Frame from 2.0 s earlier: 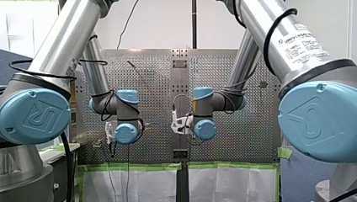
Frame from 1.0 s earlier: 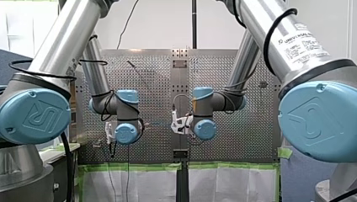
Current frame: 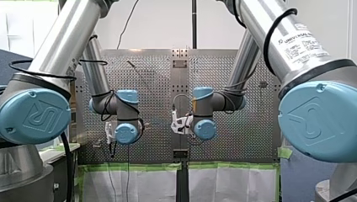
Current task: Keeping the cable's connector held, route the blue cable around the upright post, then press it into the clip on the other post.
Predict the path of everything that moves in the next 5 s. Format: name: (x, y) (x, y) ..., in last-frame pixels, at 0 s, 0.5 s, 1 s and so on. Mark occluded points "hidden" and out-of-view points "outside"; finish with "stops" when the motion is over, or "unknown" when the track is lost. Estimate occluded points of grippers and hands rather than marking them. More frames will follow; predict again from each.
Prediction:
robot's left gripper: (140, 123) (140, 123) (140, 123) (140, 123) (140, 123) (140, 123) (140, 123) (140, 124) (139, 132) stops
robot's right gripper: (191, 119) (191, 119) (191, 119) (191, 119) (191, 119) (191, 119) (191, 119) (191, 119) (191, 119) (190, 122) (194, 135)

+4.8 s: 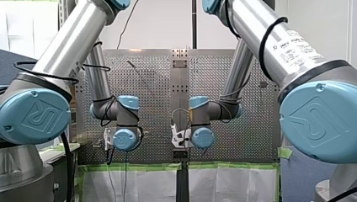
blue cable: (128, 164) (127, 163) (127, 157) (127, 150) (125, 142) (122, 135) (119, 129) (116, 124) (113, 124) (110, 125) (108, 127)
robot's left gripper: (139, 132) (140, 131) (138, 122) (138, 103) (135, 83) (128, 66) (122, 48) (118, 43) (115, 43) (116, 48) (117, 57)
robot's right gripper: (193, 134) (193, 132) (181, 107) (176, 81) (173, 68) (172, 59) (171, 49) (168, 44) (167, 44) (168, 52) (171, 57)

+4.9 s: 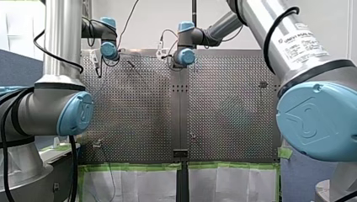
blue cable: (108, 127) (109, 130) (110, 133) (115, 137) (131, 134) (131, 130) (131, 128) (133, 127) (134, 127) stops
robot's left gripper: (117, 54) (117, 63) (120, 72) (122, 74) (126, 82) stops
robot's right gripper: (170, 56) (172, 61) (171, 69) (171, 84) (173, 96) (176, 113) (177, 127) (182, 146) (186, 158) (193, 163) (202, 173)

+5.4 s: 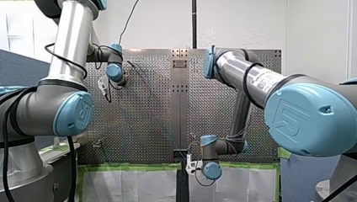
robot's left gripper: (123, 81) (123, 81) (124, 82) (123, 85) (121, 89) (118, 88) (118, 84) (117, 83) (116, 80) (115, 82) (115, 79)
robot's right gripper: (204, 166) (205, 151) (207, 142) stops

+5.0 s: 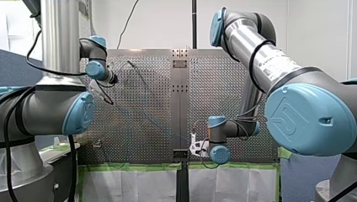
robot's left gripper: (115, 79) (115, 70) (113, 54) (116, 48) (119, 55) (120, 58) (119, 58) (119, 56) (129, 52) (142, 52) (149, 63)

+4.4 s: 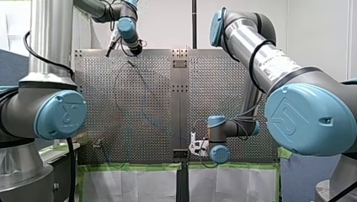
robot's left gripper: (139, 51) (150, 62) (146, 70) (142, 70) (144, 79) (146, 80) (147, 85) (145, 95) (144, 96) (143, 100) (141, 101)

